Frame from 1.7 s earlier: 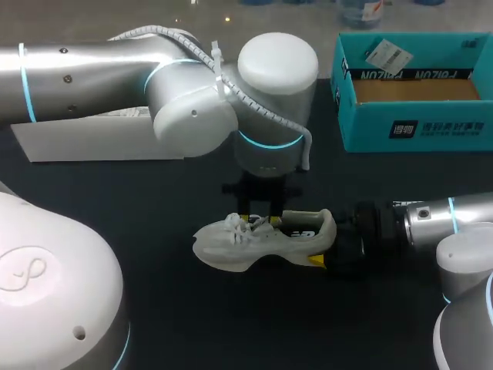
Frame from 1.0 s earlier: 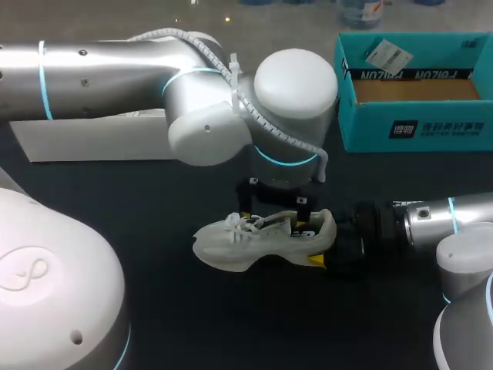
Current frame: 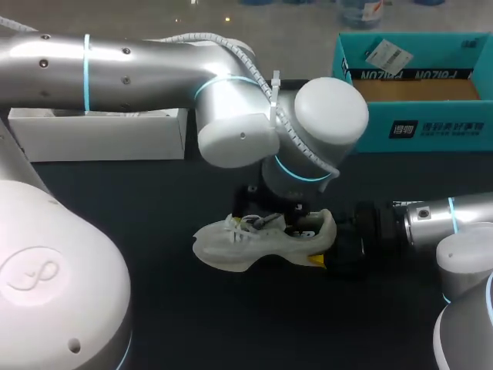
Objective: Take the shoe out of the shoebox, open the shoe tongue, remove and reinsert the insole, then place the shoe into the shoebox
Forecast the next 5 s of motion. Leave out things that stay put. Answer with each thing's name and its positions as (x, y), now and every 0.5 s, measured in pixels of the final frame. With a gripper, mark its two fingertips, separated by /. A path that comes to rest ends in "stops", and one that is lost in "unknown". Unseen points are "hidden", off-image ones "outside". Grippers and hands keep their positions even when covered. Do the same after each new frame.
robot's left gripper: (240, 220)/(280, 225) (253, 224)/(275, 225) (262, 216)/(264, 216) (237, 211)/(239, 211) (211, 219)/(213, 218) (194, 238)/(211, 235) (189, 231)/(230, 227) (192, 210)/(230, 220) (217, 175)/(243, 196) (216, 176)/(235, 202) (247, 190)/(253, 201)

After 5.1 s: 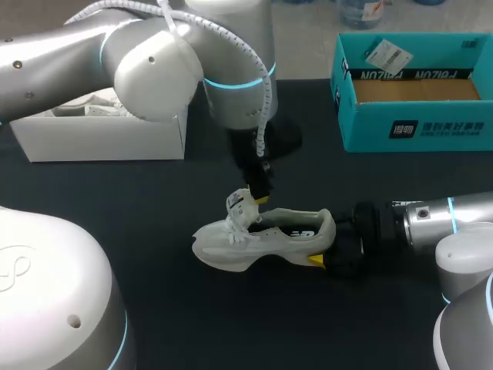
robot's left gripper: (256, 195)/(260, 202) (276, 205)/(276, 205) (282, 208)/(282, 208) (289, 222)/(289, 222) (292, 227)/(293, 227) (298, 231)/(298, 232) (292, 232)/(292, 232) (283, 247)/(283, 247) (285, 239)/(285, 252) (287, 240)/(288, 252) (287, 247)/(287, 248)

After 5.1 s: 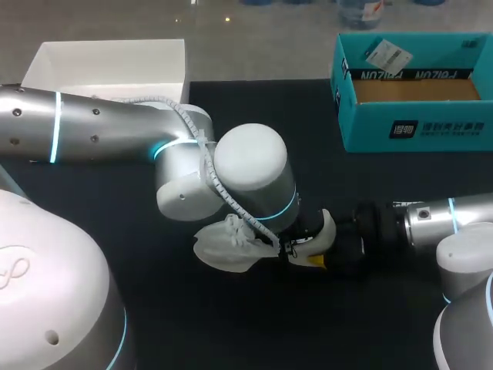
blue and black insole: (268, 238) (268, 237) (269, 235) (270, 233) (270, 234) (270, 233) (271, 232) (274, 230) stops
robot's left gripper: (286, 247)/(286, 248) (284, 241)/(285, 242) (279, 224)/(279, 225) (280, 224)/(280, 225) (282, 221)/(283, 235) (290, 225)/(291, 244) (295, 229)/(296, 234) (297, 223)/(298, 224) (294, 213)/(297, 233) (288, 218)/(291, 234) (294, 229)/(294, 231)

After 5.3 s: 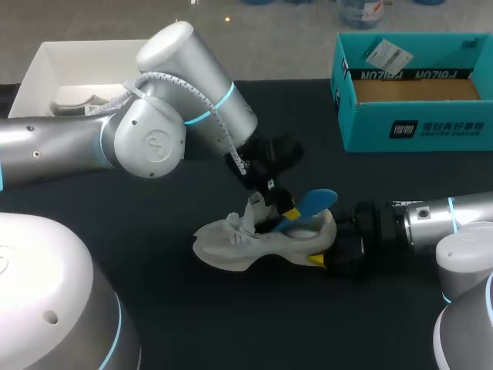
blue and black insole: (280, 224) (298, 202) (317, 182) (323, 180) (328, 173) (327, 156) (327, 140) (313, 136) (300, 142) (292, 151) (288, 154)
robot's left gripper: (295, 216)/(296, 218) (308, 190)/(308, 191) (324, 168)/(324, 169) (329, 165)/(329, 166) (332, 157)/(332, 158) (329, 135)/(330, 135) (326, 108)/(326, 108) (302, 106)/(301, 106) (284, 121)/(284, 121) (275, 124)/(274, 124) (275, 124)/(274, 124)

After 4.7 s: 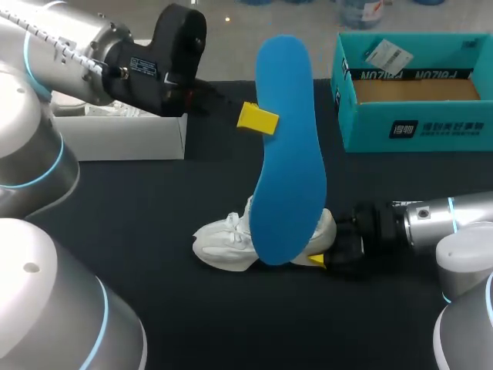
robot's right gripper: (309, 259)/(310, 228) (309, 259)/(310, 228) (310, 259)/(312, 227) (317, 258)/(319, 227) (321, 255)/(322, 225) (321, 254)/(322, 227) (322, 239)/(324, 214) (325, 229)/(331, 204) (325, 230)/(328, 200) stops

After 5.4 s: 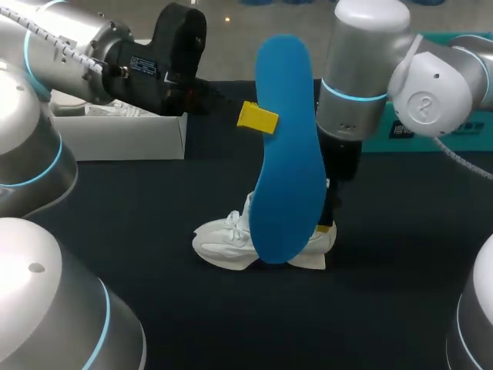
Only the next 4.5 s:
white sneaker: (264, 239) (264, 239) (264, 239) (264, 239) (264, 237) (263, 234) (259, 209) (264, 200) (269, 200) (273, 206)
robot's right gripper: (323, 231)/(326, 201) (322, 231)/(326, 201) (304, 217)/(307, 188) (279, 221)/(281, 194) (274, 226)/(276, 213) (277, 220)/(277, 219) (274, 204)/(275, 203) (279, 199)/(280, 199) (282, 202)/(283, 202) (282, 209)/(283, 209)

